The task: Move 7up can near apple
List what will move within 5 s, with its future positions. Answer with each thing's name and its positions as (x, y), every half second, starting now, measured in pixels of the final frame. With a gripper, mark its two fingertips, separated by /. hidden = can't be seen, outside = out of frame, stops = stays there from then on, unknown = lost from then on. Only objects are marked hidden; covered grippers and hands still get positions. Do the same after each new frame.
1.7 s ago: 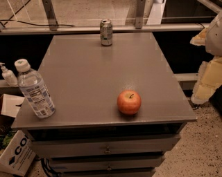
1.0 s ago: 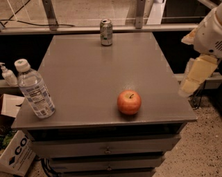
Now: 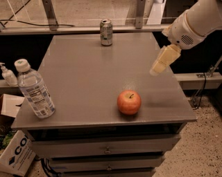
silver 7up can: (106, 32) (106, 32) (106, 32) (106, 32) (106, 32) (106, 32) (106, 32) (108, 33) (111, 33) (117, 35) (127, 43)
robot gripper with yellow fingers: (153, 73)/(154, 69) (145, 66)/(147, 63) (136, 57)/(138, 54) (125, 49)/(127, 46) (114, 44)/(117, 41) (105, 39)/(107, 36) (99, 38)/(102, 34) (98, 37)/(101, 33) (103, 35)/(105, 32) (109, 37)/(111, 34) (119, 47)/(121, 40)

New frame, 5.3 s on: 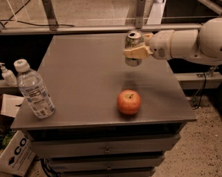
silver 7up can: (134, 48) (150, 71) (164, 83) (167, 83) (173, 82) (179, 76) (176, 84) (171, 94) (168, 95) stops
robot gripper with yellow fingers: (125, 53)/(127, 45) (140, 76)/(142, 66) (155, 87)/(156, 77) (157, 87)/(158, 76) (162, 86)/(164, 76) (167, 81)/(171, 70) (164, 90)/(168, 78) (161, 99)/(163, 87) (158, 100)/(161, 88) (157, 101)/(160, 88) (156, 101)/(159, 88)

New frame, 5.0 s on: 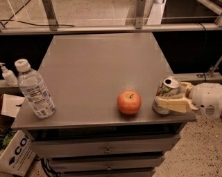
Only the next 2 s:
robot gripper with yellow fingers: (156, 101)/(159, 88) (155, 112)/(163, 86) (155, 123)/(166, 84) (170, 118)/(184, 77) (191, 112)/(212, 69)

